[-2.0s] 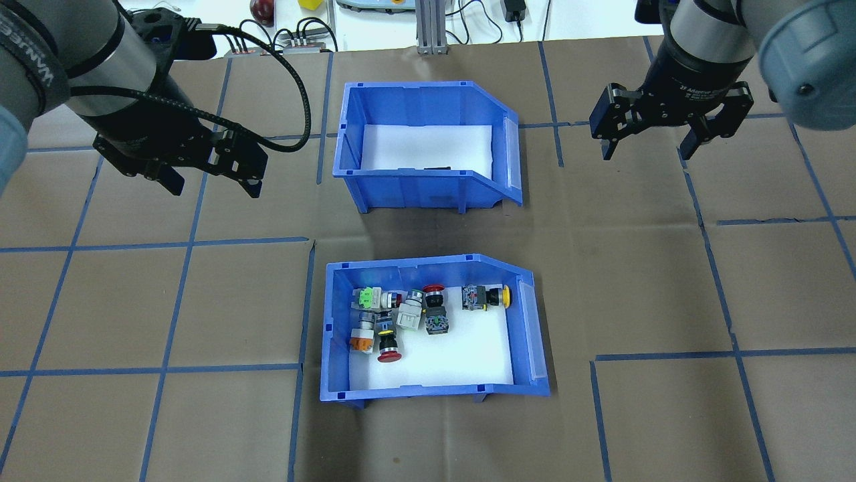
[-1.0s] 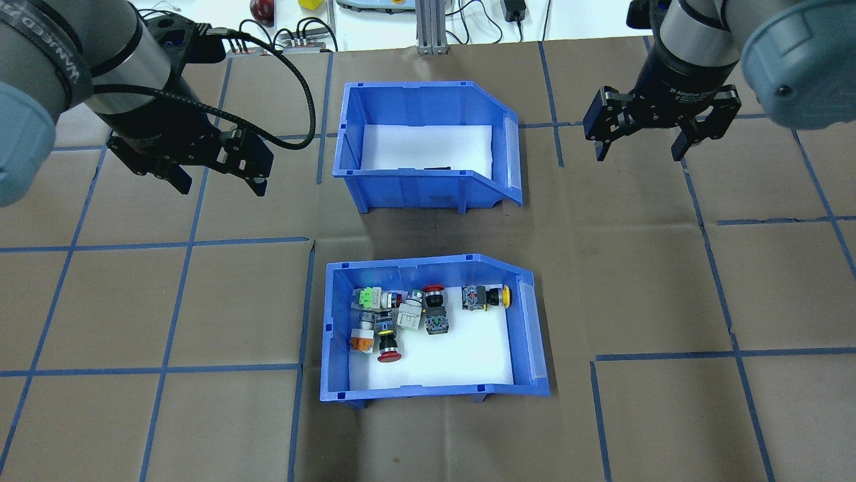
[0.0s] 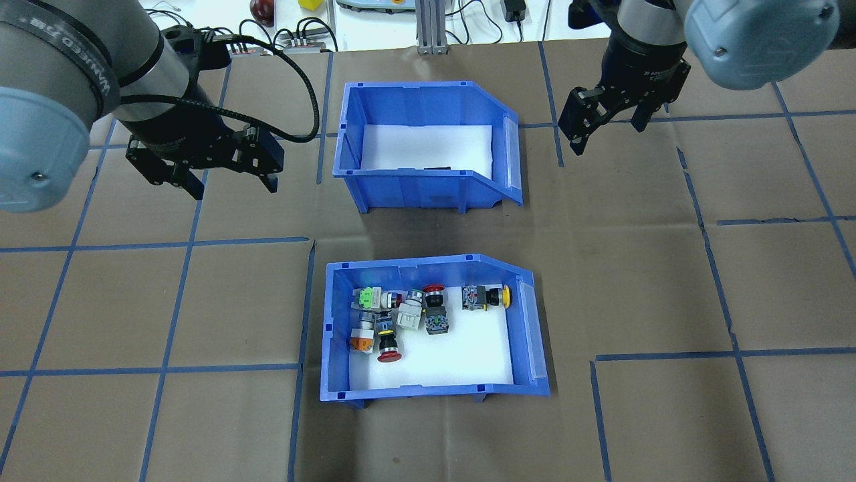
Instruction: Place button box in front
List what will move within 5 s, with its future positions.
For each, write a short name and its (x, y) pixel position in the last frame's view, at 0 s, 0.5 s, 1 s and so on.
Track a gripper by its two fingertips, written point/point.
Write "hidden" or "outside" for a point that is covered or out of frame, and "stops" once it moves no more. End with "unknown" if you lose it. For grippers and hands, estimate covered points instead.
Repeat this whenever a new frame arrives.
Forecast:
blue bin with push buttons: (433, 329) (433, 329) (433, 329) (433, 329) (433, 329) (433, 329) (433, 329) (433, 329) (435, 323) (437, 296) (424, 232)
blue bin with black parts: (427, 146) (427, 146) (427, 146) (427, 146) (427, 146) (427, 146) (427, 146) (446, 123) (530, 105) (624, 100) (677, 108)
robot's left gripper: (209, 203)/(276, 189) (232, 263)/(288, 221) (290, 327)/(324, 266) (336, 372)/(347, 303) (380, 404)/(381, 338) (396, 427)/(397, 360) (398, 430)/(399, 369) (402, 424)/(403, 373) (408, 396)/(408, 391) (416, 361)/(416, 361) (402, 289)/(402, 289)
robot's right gripper: (572, 151)/(626, 126) (533, 139)/(564, 100) (480, 139)/(494, 95) (435, 167)/(437, 122) (405, 189)/(404, 146) (410, 196)/(409, 176) (416, 185)/(416, 180) (432, 161)/(432, 157) (517, 136)/(516, 132) (622, 131)/(622, 127) (683, 144)/(682, 140)

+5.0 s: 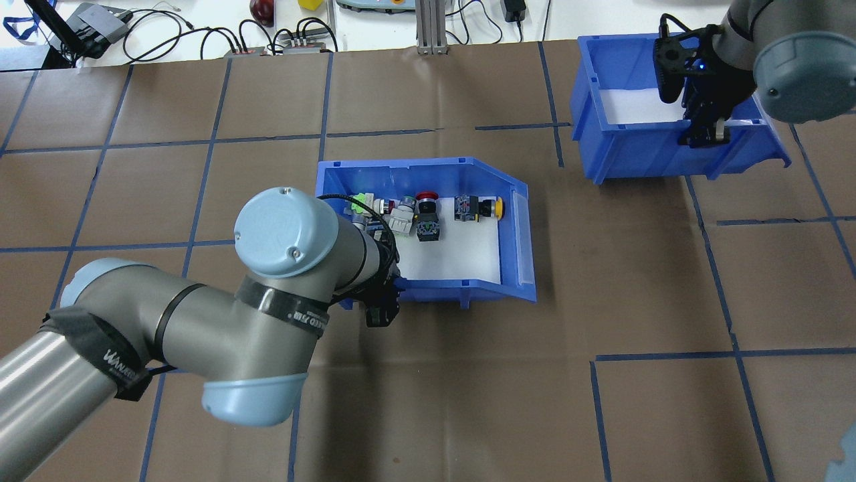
blue bin with push buttons: (424, 232) (447, 170) (456, 144) stops
blue bin with black parts: (677, 108) (691, 136) (700, 146) (699, 152) (693, 173) (671, 225) (636, 252) (570, 268) (513, 274) (485, 276) (487, 277)
robot's left gripper: (402, 289)/(402, 289) (426, 212)/(426, 212) (441, 192)/(441, 170) (428, 194)/(428, 147) (367, 206)/(393, 157) (237, 255)/(307, 222) (175, 275)/(251, 281) (144, 273)/(219, 285) stops
robot's right gripper: (683, 144)/(682, 140) (701, 176)/(700, 172) (714, 185)/(713, 180) (713, 192)/(711, 187) (706, 222)/(705, 217) (691, 270)/(690, 265) (639, 302)/(638, 297) (564, 324)/(563, 318) (490, 336)/(491, 330) (476, 337)/(476, 331) (475, 363)/(477, 304)

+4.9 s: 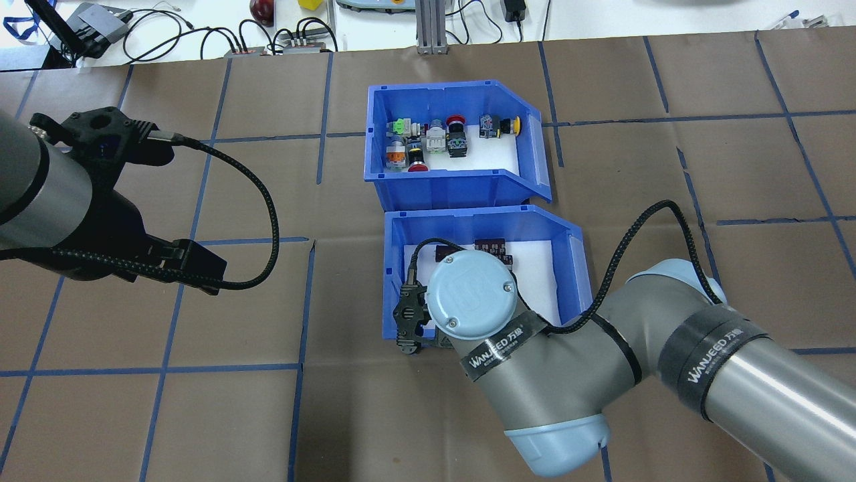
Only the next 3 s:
robot's right gripper: (476, 362)/(477, 305) (473, 359)/(475, 299) (498, 337)/(503, 272) (576, 250)/(602, 195) (602, 195)/(657, 163) (597, 140)/(664, 131) (597, 135)/(666, 135)

